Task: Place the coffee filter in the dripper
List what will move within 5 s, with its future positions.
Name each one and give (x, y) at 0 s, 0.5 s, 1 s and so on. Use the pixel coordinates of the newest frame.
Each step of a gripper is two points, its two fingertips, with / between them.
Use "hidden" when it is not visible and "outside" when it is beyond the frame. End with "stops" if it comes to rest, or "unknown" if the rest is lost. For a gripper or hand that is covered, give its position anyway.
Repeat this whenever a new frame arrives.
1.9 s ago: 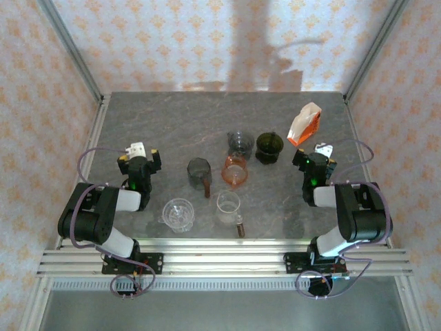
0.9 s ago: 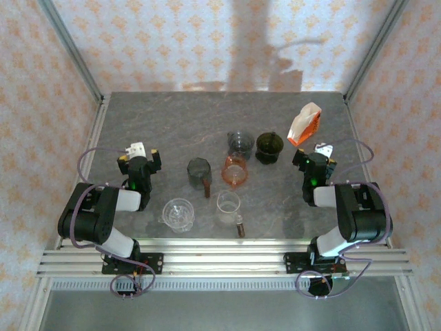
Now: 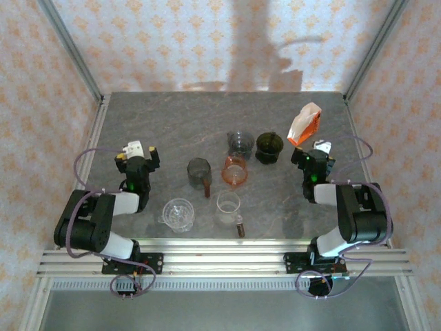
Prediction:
clear plastic dripper: (178, 214) (178, 214) (178, 214) (178, 214) (178, 214) (178, 212) (178, 210) (179, 209) (181, 206) (188, 189) (223, 192)
robot's left gripper: (124, 154)/(149, 149) (109, 146)/(133, 134) (117, 150)/(133, 132) (129, 151)/(141, 135) (154, 174)/(172, 165) (161, 203)/(172, 201) (160, 209)/(166, 208) (165, 205)/(166, 205) (167, 204)/(168, 204) (172, 184)/(172, 184) (208, 184)/(209, 184)
robot's right gripper: (302, 150)/(324, 157) (313, 144)/(335, 156) (324, 139)/(341, 159) (293, 146)/(312, 160) (263, 167)/(285, 172) (260, 173)/(282, 177) (261, 173)/(282, 177) (261, 173)/(283, 177) stops

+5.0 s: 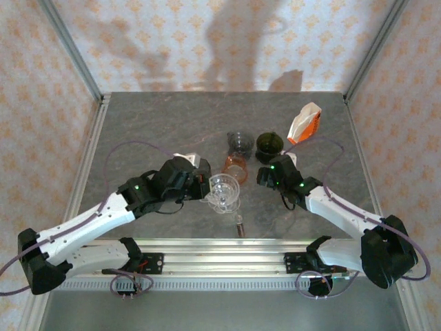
robot's left gripper: (209, 184)/(209, 184) (217, 184)/(217, 184) (215, 186)/(215, 186) (216, 186)/(216, 186) (206, 184)/(222, 182) (186, 176)/(210, 174) (169, 182)/(193, 180) (169, 186)/(193, 183) (169, 186)/(193, 184) stops
robot's right gripper: (264, 174)/(285, 178) (264, 174)/(286, 178) (264, 174)/(286, 178) (264, 174)/(286, 178) (264, 174)/(286, 179) (266, 172)/(288, 177) (298, 134)/(311, 141) (305, 132)/(315, 137) (301, 134)/(311, 138) (301, 131)/(309, 134) (302, 133)/(305, 134)

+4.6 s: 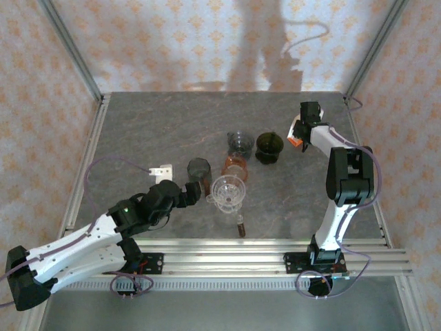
orange and white filter pack: (303, 126) (298, 126) (292, 126) stops
robot's right gripper: (301, 131)/(308, 134) (302, 134)/(304, 134) (299, 136)/(299, 136) (294, 136)/(303, 137) (299, 136)/(308, 139) (295, 112)/(301, 115) (292, 121)/(296, 123) (292, 124)/(295, 125) (295, 124)/(295, 124) (295, 120)/(295, 120) (305, 113)/(305, 113)

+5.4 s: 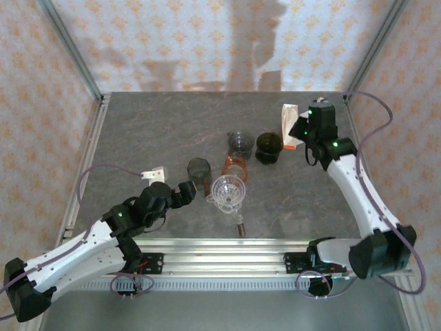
white paper coffee filter: (300, 128) (260, 156) (250, 181) (238, 185) (235, 190) (232, 189) (229, 188) stops
robot's left gripper: (168, 189)/(191, 184) (167, 187)/(189, 182) (169, 189)/(192, 184) (171, 188)/(194, 184) (172, 188)/(194, 184) (172, 188)/(194, 184) (173, 188)/(194, 184) (174, 185)/(196, 180) (191, 172)/(210, 172) (199, 179)/(216, 181) (201, 182)/(216, 185)
robot's right gripper: (301, 124)/(301, 124) (265, 155)/(265, 155) (254, 181)/(254, 181) (238, 179)/(238, 179) (226, 180)/(226, 180) (224, 184)/(224, 184) (217, 184)/(223, 183) (215, 181)/(228, 179) (240, 172)/(251, 171) (243, 179)/(254, 178) (244, 181)/(248, 181)

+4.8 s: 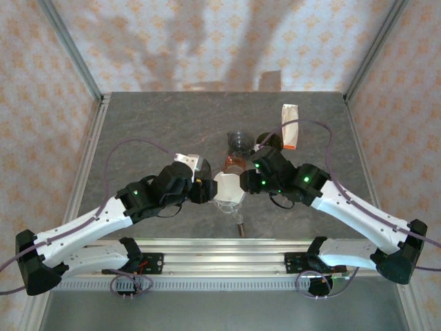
robot's right gripper: (243, 180)/(251, 179) (246, 182)/(246, 182) (244, 183)/(244, 183) (245, 183)/(245, 183) (245, 183)/(245, 183) (240, 184)/(249, 182) (231, 189)/(248, 184) (227, 191)/(245, 185) stops

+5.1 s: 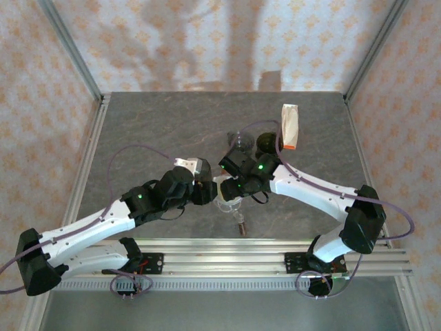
robot's right gripper: (228, 193)/(246, 186) (229, 192)/(246, 186) (231, 190)/(249, 184) (234, 195)/(251, 189) (237, 190)/(257, 185) (244, 186)/(264, 183) (239, 183)/(258, 179) (230, 195)/(248, 188) (230, 198)/(246, 191) (232, 196)/(250, 189) (241, 185)/(260, 180)

